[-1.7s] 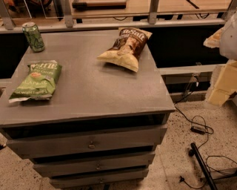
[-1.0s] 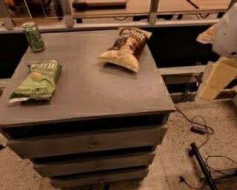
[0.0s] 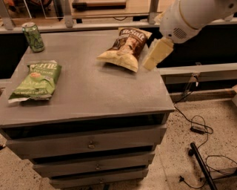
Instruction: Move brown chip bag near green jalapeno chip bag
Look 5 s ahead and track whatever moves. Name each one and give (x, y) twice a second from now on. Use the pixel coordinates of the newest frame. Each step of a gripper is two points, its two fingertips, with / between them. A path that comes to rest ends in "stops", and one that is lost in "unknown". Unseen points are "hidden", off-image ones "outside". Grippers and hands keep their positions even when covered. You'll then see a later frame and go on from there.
brown chip bag: (126, 49) (126, 49) (125, 49) (124, 49) (122, 49) (121, 49) (120, 48) stops
robot gripper: (144, 71)/(156, 20) (123, 69)/(136, 26) (115, 70)/(127, 32) (113, 72)/(124, 38) (111, 74)/(121, 43) (113, 68)/(119, 47) (115, 63)/(118, 52) (116, 59)/(117, 55) stops

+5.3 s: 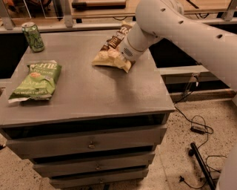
brown chip bag: (119, 48) (119, 48) (119, 48) (118, 49) (114, 52) (120, 54) (122, 71) stops
robot gripper: (116, 59)/(117, 55) (116, 59)/(117, 55) (116, 59)/(117, 55) (117, 56)/(117, 52) (120, 49)/(119, 46) (125, 38)/(124, 35) (129, 33)/(126, 29) (129, 39)/(127, 36) (127, 53)/(126, 50) (118, 69)/(123, 52) (109, 85)/(119, 54)

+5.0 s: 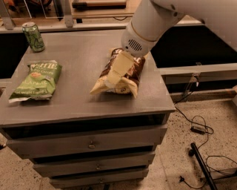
robot gripper: (109, 85)/(119, 54) (111, 88)/(121, 57) (117, 90)/(126, 61) (117, 86)/(120, 73) (117, 82)/(117, 78) stops

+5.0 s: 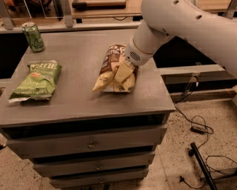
brown chip bag: (118, 69) (117, 66) (117, 64) (115, 63) (113, 61) (100, 53) (90, 47) (81, 53) (73, 59) (73, 62) (74, 64)
robot gripper: (118, 81)/(117, 76) (118, 76)/(117, 71) (117, 73)/(117, 69) (116, 72)/(116, 67) (114, 71)/(114, 66) (102, 62)/(102, 57) (95, 55)/(94, 50) (87, 59)/(87, 54) (79, 65)/(78, 60) (85, 66)/(84, 48) (91, 67)/(89, 37)

